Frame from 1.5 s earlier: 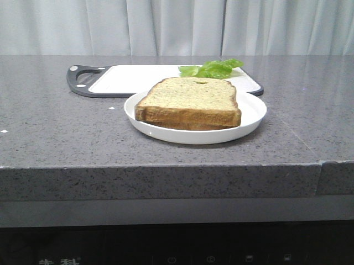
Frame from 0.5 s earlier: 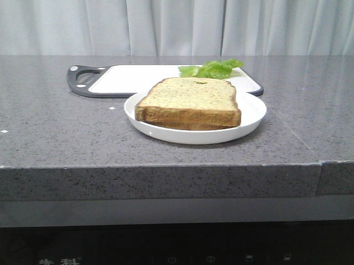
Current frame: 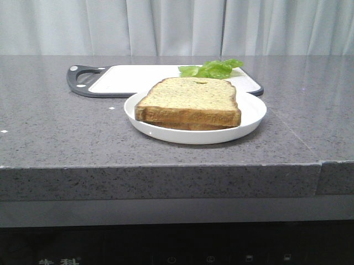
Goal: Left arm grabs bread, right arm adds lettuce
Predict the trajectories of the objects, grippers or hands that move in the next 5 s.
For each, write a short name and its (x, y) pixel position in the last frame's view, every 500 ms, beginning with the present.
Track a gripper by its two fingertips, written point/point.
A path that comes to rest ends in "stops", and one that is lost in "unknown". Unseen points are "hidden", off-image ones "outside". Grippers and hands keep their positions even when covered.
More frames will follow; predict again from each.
thick bread slice with brown crust: (189, 102) (189, 102) (189, 102) (189, 102) (189, 102) (189, 102) (195, 102) (194, 87) (162, 50) (56, 21) (8, 15)
bread slice with pale golden crust: (189, 110) (189, 110) (189, 110) (189, 110) (189, 110) (189, 110) (195, 111) (201, 112) stops
round white plate: (195, 115) (195, 115) (195, 115) (195, 115) (195, 115) (195, 115) (201, 116) (206, 117) stops
left gripper: outside outside outside outside (104, 46)/(170, 34) (136, 86)/(198, 83) (159, 96)/(192, 94) (166, 76)/(176, 71) (158, 34)/(168, 28) outside outside

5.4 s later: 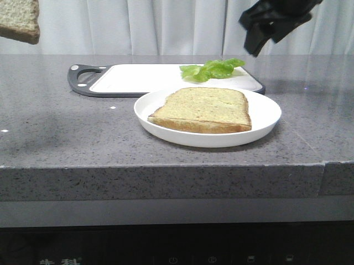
thick bread slice with brown crust: (7, 16) (3, 24) (3, 25) (3, 26) (3, 26) (3, 26) (3, 26) (4, 27) (19, 27) (130, 26) (216, 70)
green lettuce leaf: (211, 70) (211, 70) (210, 69) (210, 67) (210, 66) (209, 72) (206, 91) (205, 96) (205, 97) stops
right gripper: (247, 50)/(255, 56) (219, 71)/(225, 76) (223, 66)/(229, 71) (227, 67)/(232, 72) (230, 68)/(235, 74) (230, 74)/(236, 81) (222, 87)/(243, 87) outside outside outside outside

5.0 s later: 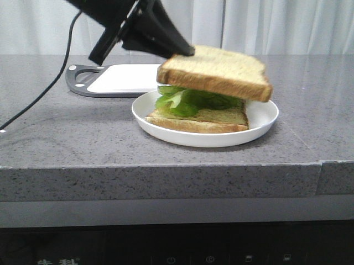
thick bread slice with brown crust: (215, 73) (211, 79) (208, 80) stops
left gripper: (181, 60)/(192, 52) (176, 69)/(187, 59) (138, 35)/(158, 19) outside outside outside outside outside outside outside outside

